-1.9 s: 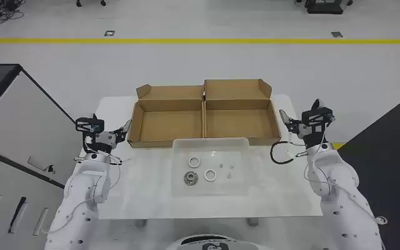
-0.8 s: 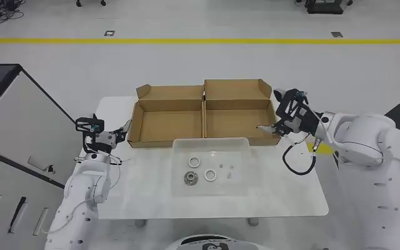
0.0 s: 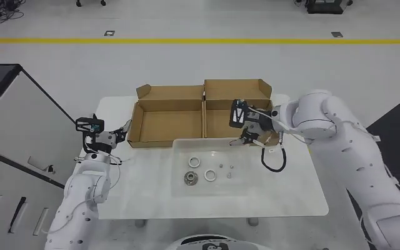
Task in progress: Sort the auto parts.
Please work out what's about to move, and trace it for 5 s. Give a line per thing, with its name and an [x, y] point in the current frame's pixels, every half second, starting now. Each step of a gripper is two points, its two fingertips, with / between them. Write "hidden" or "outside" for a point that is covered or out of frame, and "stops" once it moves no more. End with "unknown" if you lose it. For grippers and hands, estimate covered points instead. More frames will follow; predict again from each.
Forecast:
robot's right gripper: [230, 147]/[236, 108] [234, 165]/[231, 126] [236, 176]/[229, 139] [235, 184]/[226, 148] [236, 189]/[227, 154] [235, 188]/[226, 153] [234, 187]/[227, 152] [233, 190]/[226, 155] [231, 187]/[228, 162] [230, 182]/[228, 167] [230, 180]/[229, 170]

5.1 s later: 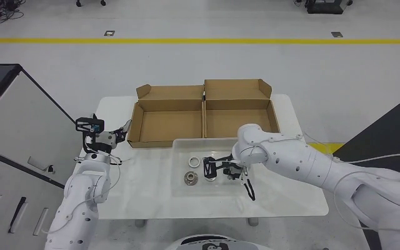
small silver bolt: hidden hidden [228, 156] [229, 140] [230, 123] [224, 104] [224, 95] [224, 95] [249, 91] [241, 95] [223, 101]
robot's right gripper: [230, 176]/[230, 173] [227, 170]/[227, 170] [231, 153]/[231, 153] [236, 151]/[236, 150] [233, 127]/[233, 127] [224, 103]/[224, 102] [223, 94]/[223, 93] [223, 94]/[223, 94] [242, 93]/[242, 93] [276, 87]/[275, 87] [222, 100]/[221, 100]

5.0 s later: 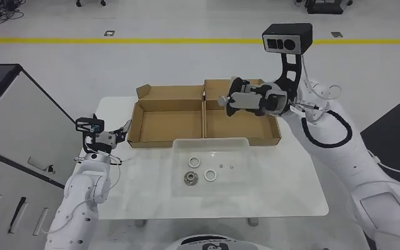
small silver bolt: [223, 101] [224, 102] [226, 102] [271, 84] [256, 88] [235, 90] [270, 81] [289, 76] [287, 76] [279, 77] [271, 76]
robot's right gripper: [222, 100]/[221, 100] [289, 83]/[287, 83] [225, 101]/[224, 101] [263, 86]/[262, 86] [252, 88]/[251, 88] [217, 96]/[216, 96] [277, 78]/[276, 78] [280, 79]/[279, 79] [280, 79]/[279, 79] [271, 80]/[270, 80] [265, 79]/[264, 79]

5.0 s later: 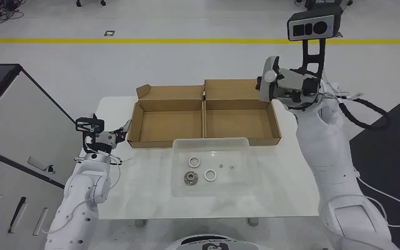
small silver bolt: [271, 76] [278, 66] [266, 55] hidden hidden hidden [254, 124] [254, 127] [255, 129] stops
robot's right gripper: [265, 79]/[264, 79] [273, 69]/[272, 69] [265, 57]/[265, 58] [247, 70]/[247, 70] [252, 94]/[252, 94] [252, 102]/[252, 102] [256, 120]/[256, 120] [258, 127]/[258, 127] [255, 129]/[257, 129] [241, 132]/[270, 127] [241, 132]/[270, 127]

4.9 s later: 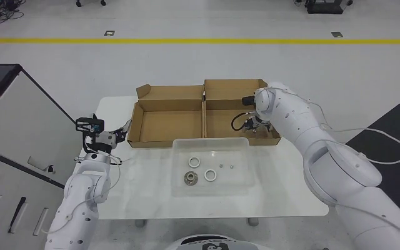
robot's right gripper: [241, 132]/[271, 127] [232, 116]/[260, 109] [232, 134]/[256, 113] [236, 164]/[252, 131] [236, 174]/[243, 138] [232, 178]/[239, 143] [232, 183]/[236, 149] [232, 178]/[236, 153] [232, 174]/[235, 158] [229, 172]/[232, 156] [228, 169]/[232, 155]

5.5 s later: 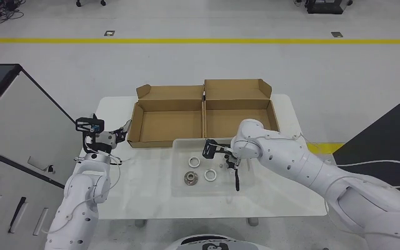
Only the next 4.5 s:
small silver nut: hidden hidden hidden hidden hidden hidden [241, 130] [269, 111] [298, 92] [336, 76]
robot's right gripper: [229, 167]/[232, 158] [229, 168]/[231, 158] [232, 168]/[234, 160] [231, 163]/[231, 163] [230, 156]/[230, 156] [230, 139]/[230, 139] [230, 137]/[230, 137] [253, 107]/[253, 107] [291, 95]/[290, 95] [302, 91]/[301, 91]

